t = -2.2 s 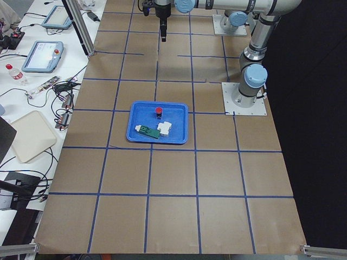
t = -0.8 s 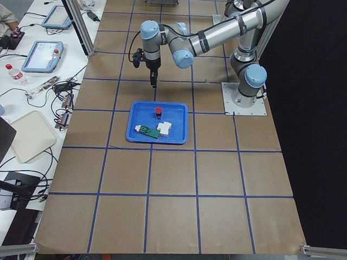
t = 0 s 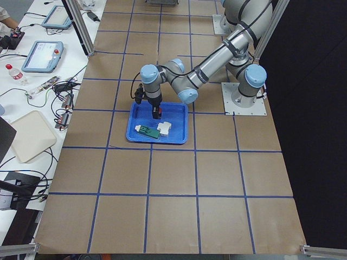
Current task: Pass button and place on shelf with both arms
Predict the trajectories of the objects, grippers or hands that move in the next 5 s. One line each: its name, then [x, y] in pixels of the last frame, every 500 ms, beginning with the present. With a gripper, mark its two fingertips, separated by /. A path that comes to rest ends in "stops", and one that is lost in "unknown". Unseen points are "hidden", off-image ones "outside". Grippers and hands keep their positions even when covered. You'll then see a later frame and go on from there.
robot's left gripper: [158, 118]/[159, 105] [159, 117]/[160, 104] [157, 114]/[159, 101] [157, 115]/[159, 103] [158, 112]/[158, 106] [157, 101]/[158, 95] [156, 60]/[156, 54] [159, 25]/[159, 18] [161, 8]/[162, 0] [165, 1]/outside [165, 0]/outside

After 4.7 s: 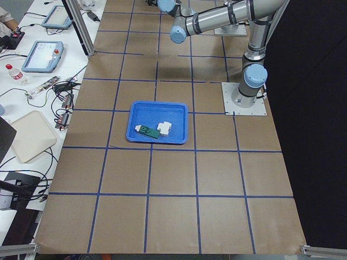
robot's left gripper: outside [165, 0]/outside [165, 0]/outside outside outside outside outside outside outside [165, 3]/outside [160, 7]/outside
robot's right gripper: outside outside outside outside outside outside outside outside/[169, 0] outside/[167, 0] outside outside

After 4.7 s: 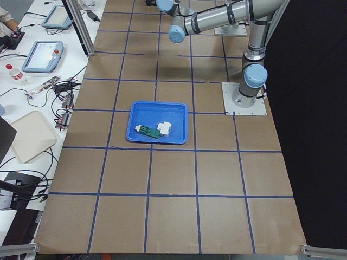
robot's left gripper: [164, 4]/outside [156, 9]/outside [152, 23]/[149, 8] [153, 37]/[151, 25] [157, 38]/[155, 27] [158, 40]/[156, 29] [158, 40]/[157, 30] [158, 41]/[157, 30] [158, 41]/[158, 30] stops

